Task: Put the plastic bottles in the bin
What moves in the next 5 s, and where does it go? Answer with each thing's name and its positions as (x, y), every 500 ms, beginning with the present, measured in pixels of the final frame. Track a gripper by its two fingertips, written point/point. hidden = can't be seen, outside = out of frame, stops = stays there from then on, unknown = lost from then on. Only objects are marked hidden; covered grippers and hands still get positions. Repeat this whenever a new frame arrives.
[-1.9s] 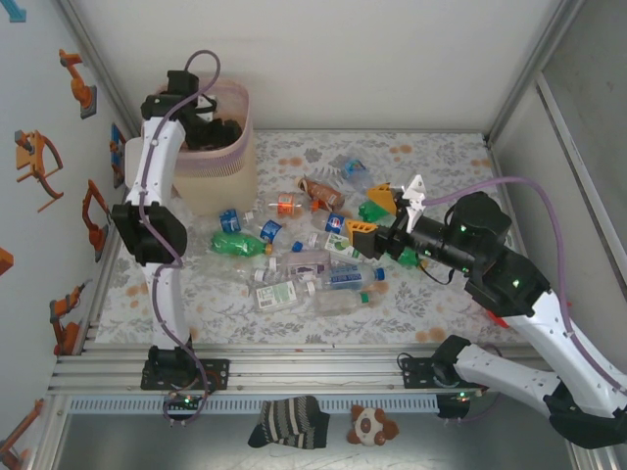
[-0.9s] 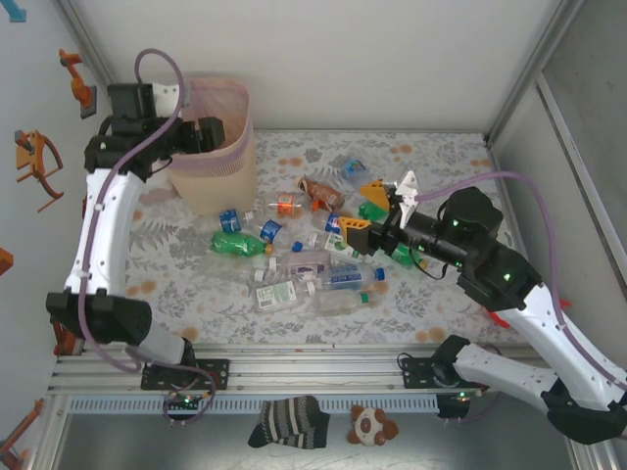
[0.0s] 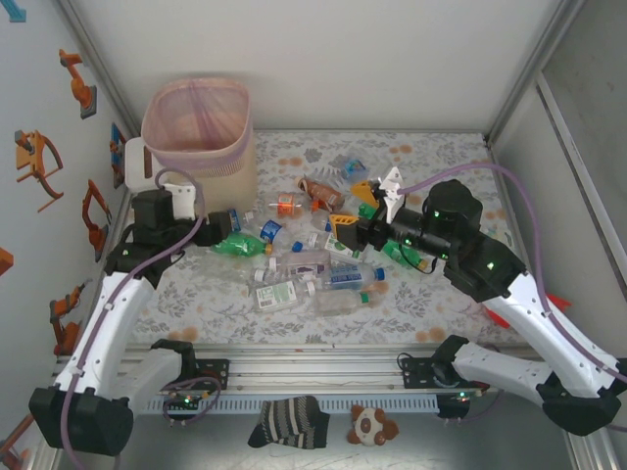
clear bottle with white cap: (226, 267) (226, 267) (226, 267) (227, 268) (227, 270) (226, 271) (220, 265) (203, 243) (182, 209) (174, 151) (165, 113)
left gripper: (225, 245)/(221, 217) (209, 265)/(220, 236) (203, 280)/(220, 245) (206, 284)/(222, 248) (210, 286)/(224, 251) (213, 286)/(224, 253) (206, 278)/(217, 247) (187, 254)/(199, 225) (168, 216)/(182, 189) (164, 160)/(181, 134) (156, 121)/(178, 101)

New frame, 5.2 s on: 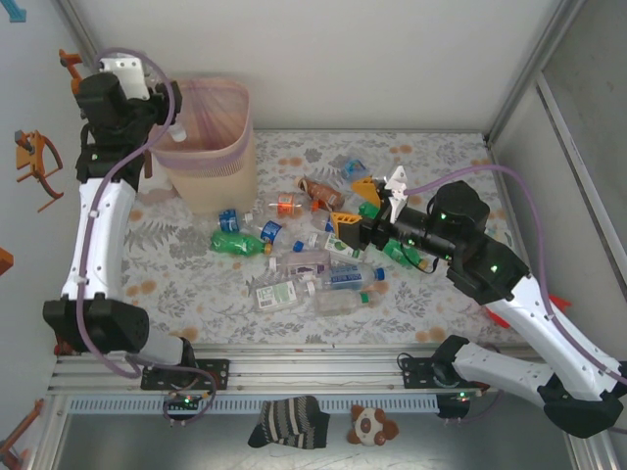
clear bottle with white cap: (162, 104) (176, 116) hidden hidden hidden hidden hidden hidden hidden hidden hidden
left gripper: (153, 112)/(176, 94) (165, 119)/(189, 108) (178, 136)/(202, 128) (188, 146)/(210, 138) (199, 145)/(214, 131) (213, 141)/(215, 118) (217, 159)/(216, 135) (219, 183)/(217, 158) (221, 208)/(218, 182) (207, 238)/(216, 205) (206, 257)/(217, 219)
right gripper: (331, 213)/(352, 183) (333, 214)/(354, 184) (333, 213)/(353, 184) (332, 212)/(353, 183) (334, 212)/(355, 182) (336, 212)/(358, 181) (336, 214)/(359, 185) (336, 217)/(360, 189) (335, 219)/(362, 194) (332, 220)/(357, 194) (331, 220)/(356, 194)

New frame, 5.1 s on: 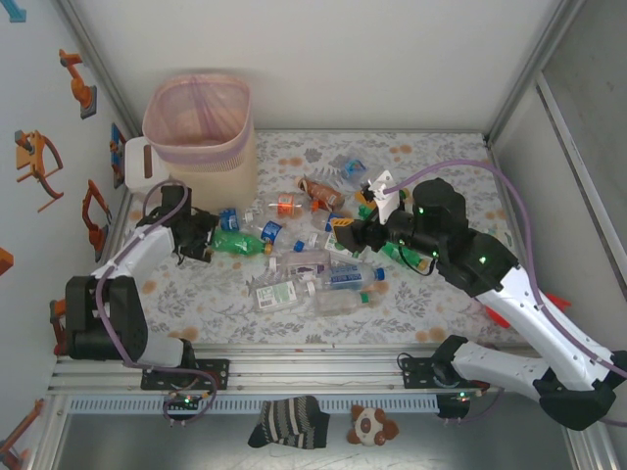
green bottle with yellow cap: (238, 244) (240, 248) (241, 250) (238, 245) (226, 233) (212, 208) (202, 163) (193, 121) (198, 105) (215, 114) hidden
left gripper: (208, 259)/(218, 221) (212, 264)/(220, 229) (215, 266)/(221, 233) (212, 261)/(217, 230) (199, 247)/(206, 216) (186, 213)/(199, 186) (181, 164)/(197, 138) (176, 123)/(193, 100) (184, 106)/(203, 87) (202, 115)/(223, 99) (208, 130)/(228, 114)

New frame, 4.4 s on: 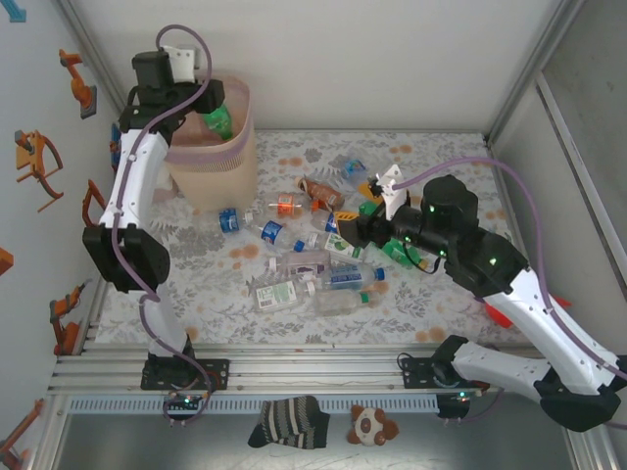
left gripper: (201, 112)/(222, 96) (207, 127)/(227, 111) (213, 142)/(232, 125) (219, 157)/(236, 140) (234, 146)/(233, 123) (225, 131)/(225, 105) (216, 153)/(214, 126) (204, 194)/(203, 166) (186, 227)/(198, 198) (198, 256)/(204, 216) (206, 257)/(205, 217)
right gripper: (334, 212)/(359, 187) (335, 212)/(359, 187) (335, 212)/(360, 187) (336, 212)/(361, 187) (338, 212)/(362, 187) (338, 213)/(362, 187) (336, 218)/(360, 190) (333, 226)/(355, 196) (331, 234)/(353, 203) stops

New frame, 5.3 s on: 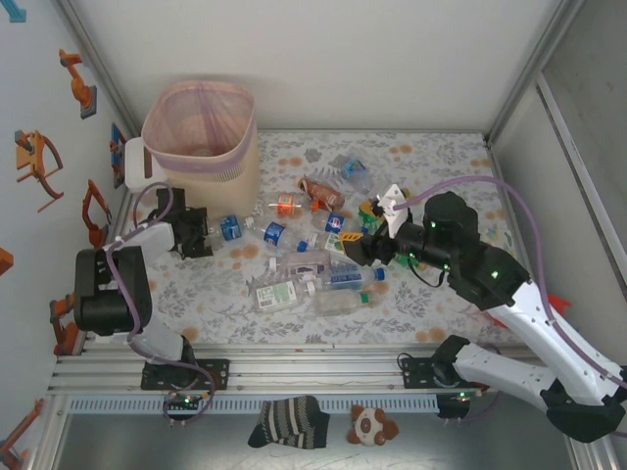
blue-label bottle with white cap: (221, 230) (220, 229) (217, 227) (192, 223) (174, 209) (161, 172) (150, 125) (174, 111) (194, 130) hidden hidden
left gripper: (210, 252)/(206, 215) (210, 248)/(206, 215) (206, 245)/(202, 213) (181, 243)/(178, 210) (162, 223)/(168, 194) (146, 183)/(161, 157) (139, 134)/(157, 111) (163, 118)/(184, 98) (181, 126)/(205, 115) (193, 140)/(215, 127) (205, 154)/(225, 140)
right gripper: (339, 233)/(360, 205) (340, 232)/(360, 204) (340, 232)/(361, 204) (342, 232)/(362, 204) (342, 232)/(362, 204) (337, 231)/(359, 203) (334, 227)/(357, 200) (334, 222)/(357, 196) stops

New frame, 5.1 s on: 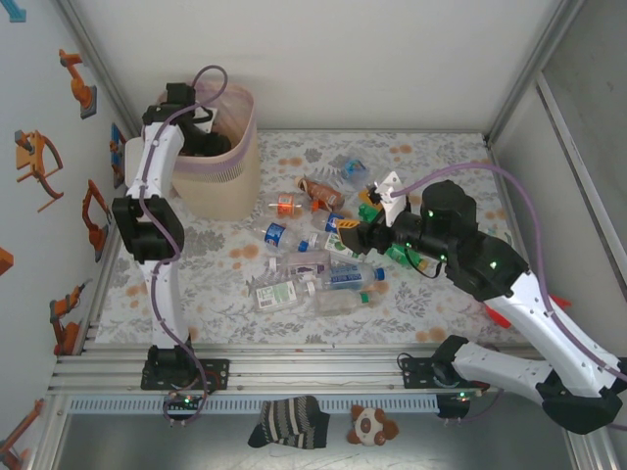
green bottle with yellow cap: (400, 252) (400, 252) (400, 252) (400, 252) (400, 252) (400, 252) (400, 252) (401, 251) (401, 249) (402, 247) (405, 231)
left gripper: (208, 157)/(227, 143) (221, 156)/(223, 134) (211, 129)/(211, 104) (215, 181)/(214, 155) (220, 227)/(220, 202) (221, 234)/(222, 209) (218, 234)/(219, 209) (218, 234)/(219, 209) (218, 234)/(218, 209) (218, 234)/(218, 209) (224, 229)/(225, 205)
right gripper: (336, 220)/(360, 194) (337, 220)/(361, 194) (337, 219)/(361, 193) (328, 217)/(348, 193) (333, 227)/(350, 197) (360, 245)/(373, 207) (375, 252)/(396, 221) (381, 252)/(403, 228) (384, 249)/(407, 230) (386, 246)/(411, 232) (389, 228)/(414, 218)

